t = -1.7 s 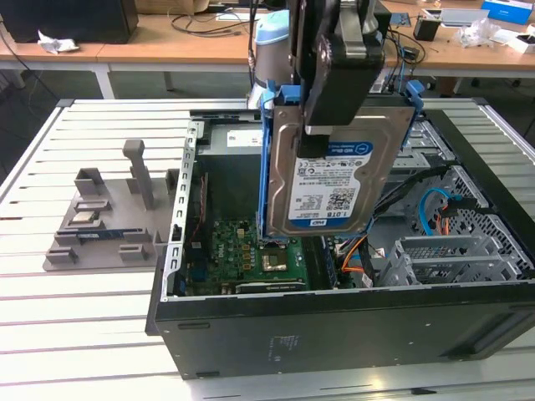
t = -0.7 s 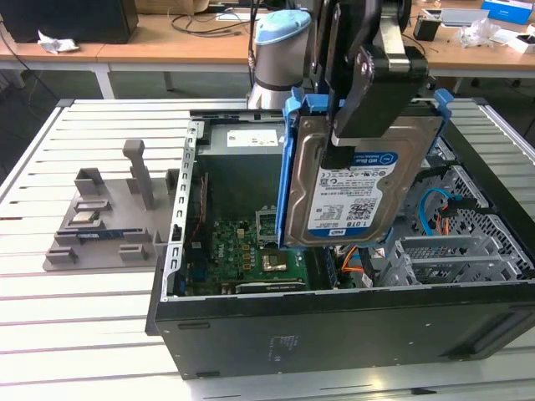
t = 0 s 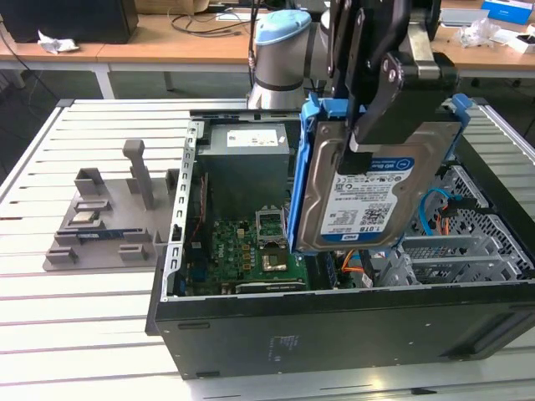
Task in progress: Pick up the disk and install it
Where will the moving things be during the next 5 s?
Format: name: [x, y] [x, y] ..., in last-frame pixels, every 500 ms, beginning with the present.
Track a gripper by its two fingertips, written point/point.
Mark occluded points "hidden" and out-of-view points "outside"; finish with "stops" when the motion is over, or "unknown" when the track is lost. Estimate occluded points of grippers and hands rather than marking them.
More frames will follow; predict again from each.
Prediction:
hard disk in blue caddy: [374, 180] [390, 184] [409, 187] [434, 187] [458, 187] [482, 188] [494, 190] [502, 191] [508, 192] [507, 190] [505, 188]
black two-finger gripper: [353, 172]/[349, 159] [371, 176]/[365, 162] [393, 178]/[387, 165] [423, 179]/[416, 166] [453, 179]/[444, 166] [482, 180]/[473, 167] [495, 181]/[485, 169] [504, 183]/[494, 170] [512, 184]/[502, 171] [509, 183]/[499, 170] [506, 181]/[497, 169]

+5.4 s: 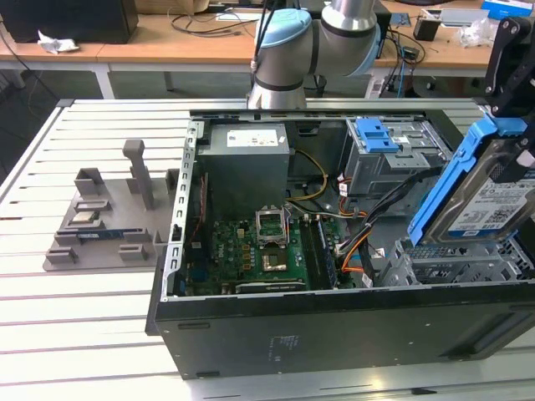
hard disk in blue caddy: [504, 186] [501, 189] [499, 193] [497, 197] [493, 195] [490, 194] [490, 195] [490, 197] [488, 200] [484, 206] [480, 212]
black two-finger gripper: [504, 180]/[495, 169] [500, 183]/[491, 172] [497, 187]/[487, 175] [494, 191]/[485, 180] [491, 190]/[482, 178] [488, 188]/[480, 176] [488, 189]/[480, 178] [488, 191]/[480, 179] [487, 193]/[478, 182] [482, 200]/[474, 188] [478, 207]/[469, 195]

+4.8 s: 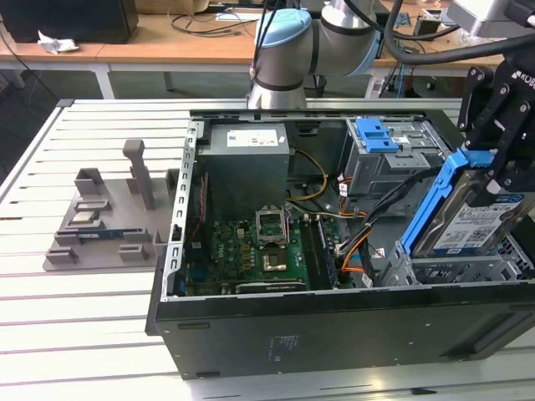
hard disk in blue caddy: [481, 211] [478, 215] [475, 219] [473, 223] [470, 226] [468, 228] [452, 251] [436, 272] stops
black two-finger gripper: [479, 205]/[471, 193] [475, 209]/[467, 198] [472, 214]/[465, 202] [469, 218]/[462, 206] [467, 221]/[459, 209] [465, 223]/[458, 212] [465, 225]/[452, 206] [464, 226]/[448, 200] [462, 222]/[449, 204] [457, 217]/[452, 209] [456, 216]/[452, 210]

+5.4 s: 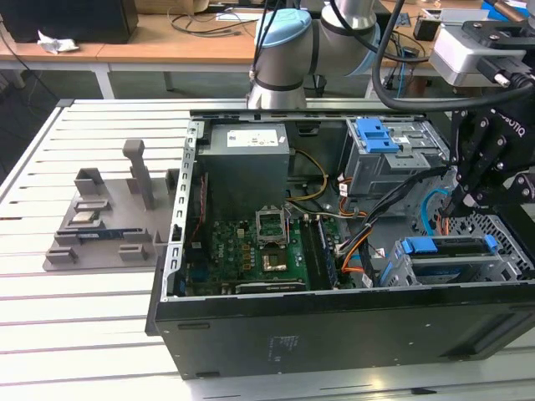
black two-finger gripper: [456, 216]/[452, 210] [460, 221]/[450, 206] [465, 223]/[450, 202] [476, 215]/[459, 195] [480, 209]/[464, 190] [481, 208]/[465, 189] [480, 210]/[464, 191] [477, 209]/[464, 194] [475, 209]/[465, 196] stops

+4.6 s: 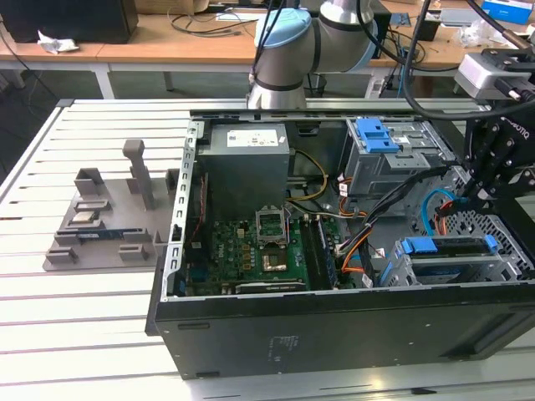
power cable with black connector: [456, 208] [456, 209] [458, 215] [461, 222] [464, 230] [462, 229] [460, 229] stops
black two-finger gripper: [472, 208]/[466, 199] [473, 209]/[466, 200] [476, 217]/[469, 208] [480, 228]/[473, 219] [484, 239]/[477, 230] [481, 239]/[474, 230] [478, 239]/[471, 230] stops

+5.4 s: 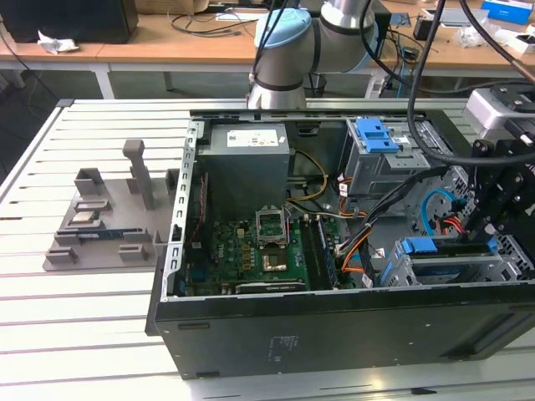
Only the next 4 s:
black two-finger gripper: [476, 241]/[469, 232] [483, 230]/[476, 220] [493, 211]/[487, 201] [496, 206]/[490, 197] [497, 204]/[489, 193] [493, 205]/[484, 191] [490, 207]/[478, 190] [487, 209]/[472, 188] [483, 211]/[466, 186]

